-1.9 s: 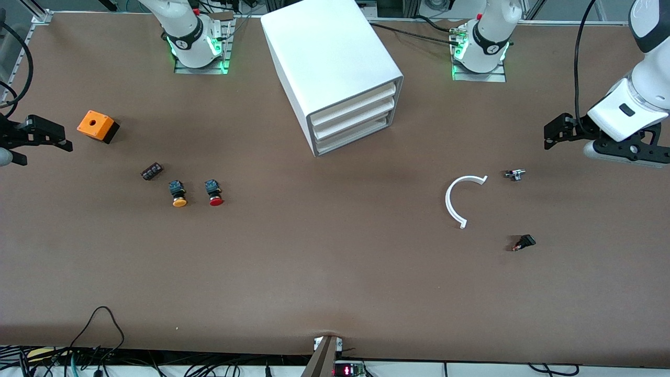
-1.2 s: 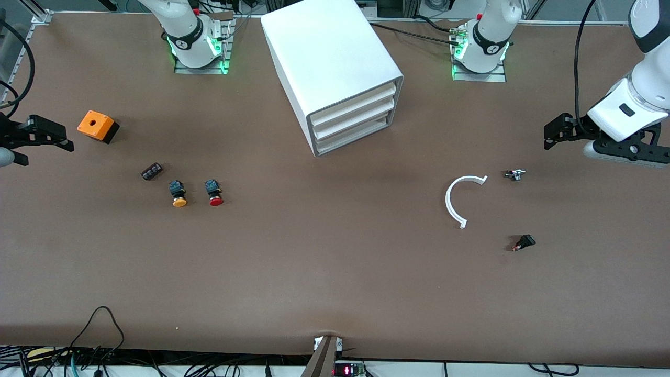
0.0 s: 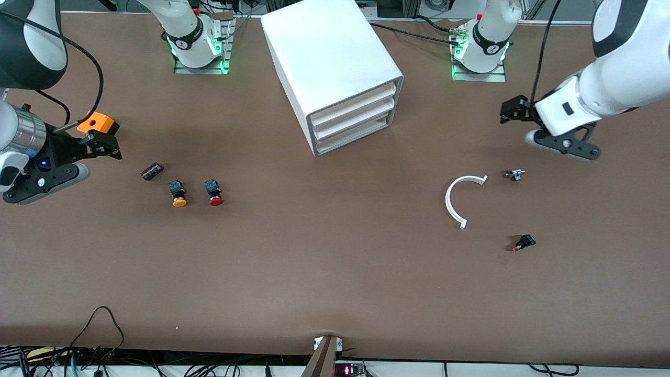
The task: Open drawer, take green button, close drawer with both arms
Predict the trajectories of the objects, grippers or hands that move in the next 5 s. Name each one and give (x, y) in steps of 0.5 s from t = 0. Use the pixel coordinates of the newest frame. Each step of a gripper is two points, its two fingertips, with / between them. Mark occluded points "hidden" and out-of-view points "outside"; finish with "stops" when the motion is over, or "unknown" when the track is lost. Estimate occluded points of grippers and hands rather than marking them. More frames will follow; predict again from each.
robot's left gripper: (503, 120)/(539, 131) (465, 94)/(491, 108) (428, 123)/(443, 138) (407, 138)/(413, 154) (388, 131)/(393, 148) (373, 130)/(375, 140) (367, 126)/(368, 132) (367, 121)/(367, 127) (363, 117)/(363, 123) (364, 119)/(364, 122) (369, 128)/(369, 131)
robot's right gripper: (80, 172)/(118, 156) (109, 186)/(145, 168) (166, 204)/(199, 181) (183, 202)/(214, 177) (209, 195)/(237, 166) (212, 201)/(234, 168) (230, 196)/(249, 162) (254, 197)/(269, 163) (267, 202)/(280, 170) (290, 191)/(298, 158) (288, 190)/(290, 157)

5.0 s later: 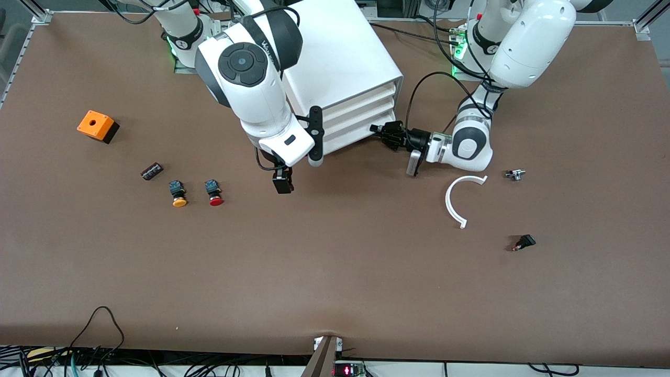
white bottom drawer: (354, 135) (360, 141) (361, 146) (362, 151) stops
green push button: hidden (351, 133) (353, 142) (355, 150) (356, 152) stops
robot's left gripper: (370, 129)/(370, 132) (378, 147)/(378, 149) (383, 164)/(383, 166) (384, 165)/(384, 167) (385, 166)/(385, 168) (390, 169)/(390, 177) (410, 164)/(415, 178) (441, 166)/(455, 179) (472, 165)/(491, 179) (480, 164)/(502, 179) (492, 161)/(516, 176)
robot's right gripper: (289, 189)/(290, 157) (303, 179)/(302, 147) (307, 177)/(305, 145) (324, 167)/(319, 136) (341, 168)/(334, 139) (355, 172)/(346, 145) (358, 170)/(349, 144) (353, 173)/(345, 148) stops

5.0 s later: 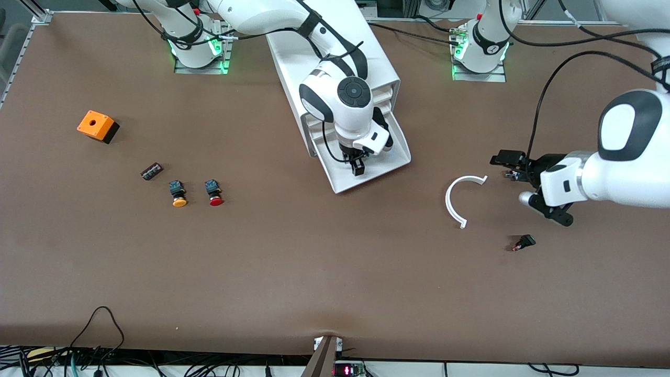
green push button: (358, 156) (358, 157) (359, 159) (337, 173) (312, 189) (276, 211) (234, 234) (209, 242) (196, 246) (193, 243) (192, 237)
robot's left gripper: (493, 160)/(519, 176) (527, 146)/(563, 164) (529, 131)/(570, 145) (557, 141)/(600, 150) (552, 137)/(595, 141) (554, 137)/(596, 141) (551, 136)/(594, 141) stops
robot's right gripper: (354, 172)/(347, 151) (354, 170)/(348, 154) (353, 167)/(350, 158) (354, 166)/(352, 157) (317, 182)/(316, 172) (262, 215)/(267, 204) (211, 233)/(221, 225) (201, 234)/(210, 228) (188, 239)/(197, 233) (182, 239)/(191, 233) (182, 230)/(191, 225)

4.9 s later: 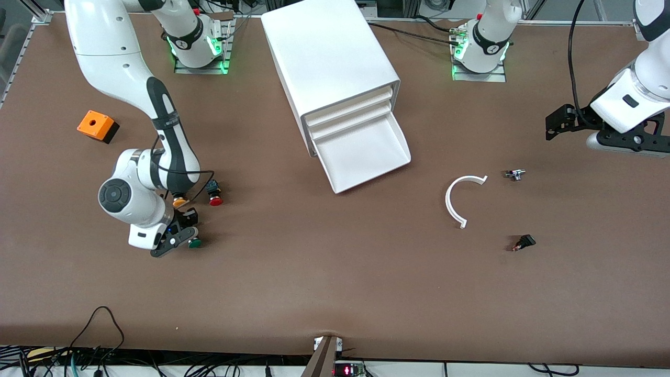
robot's left gripper: (548, 137)/(590, 141) (548, 137)/(590, 141) (547, 137)/(589, 141) (546, 136)/(588, 140) (545, 137)/(587, 139) (535, 135)/(576, 133) (521, 141)/(560, 140) (482, 154)/(518, 151) (431, 181)/(463, 175) (400, 190)/(429, 181) (381, 205)/(407, 195)
robot's right gripper: (182, 233)/(191, 227) (184, 230)/(198, 222) (173, 234)/(199, 216) (165, 212)/(195, 195) (137, 179)/(171, 163) (80, 153)/(120, 138) (27, 127)/(75, 116) (12, 118)/(60, 109) outside/(40, 92) (5, 107)/(52, 97) (16, 112)/(61, 101)

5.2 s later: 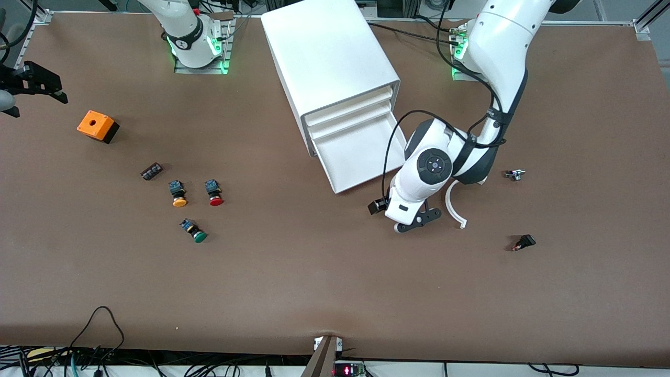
white bottom drawer: (362, 153) (362, 153) (362, 153) (362, 153) (362, 153) (361, 151) (357, 146) (352, 139) stops
robot's left gripper: (376, 210)/(401, 199) (371, 205)/(397, 195) (363, 182)/(389, 172) (359, 172)/(385, 163) (374, 189)/(401, 178) (369, 193)/(396, 184) (357, 171)/(383, 164) (349, 153)/(375, 147) (345, 144)/(371, 137) (346, 146)/(373, 139) (403, 169)/(434, 166)
robot's right gripper: (19, 112)/(64, 100) (22, 113)/(66, 100) (25, 115)/(69, 102) (27, 119)/(70, 106) stops

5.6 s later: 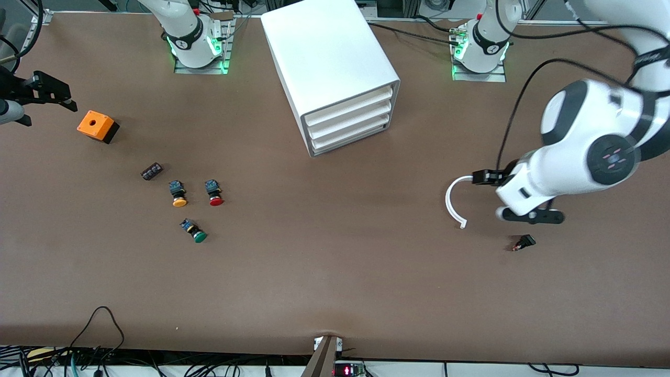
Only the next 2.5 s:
robot's left gripper: (477, 180)/(512, 182) (531, 171)/(573, 174) (551, 143)/(595, 145) (552, 138)/(596, 144) (553, 146)/(598, 152) (544, 145)/(587, 151)

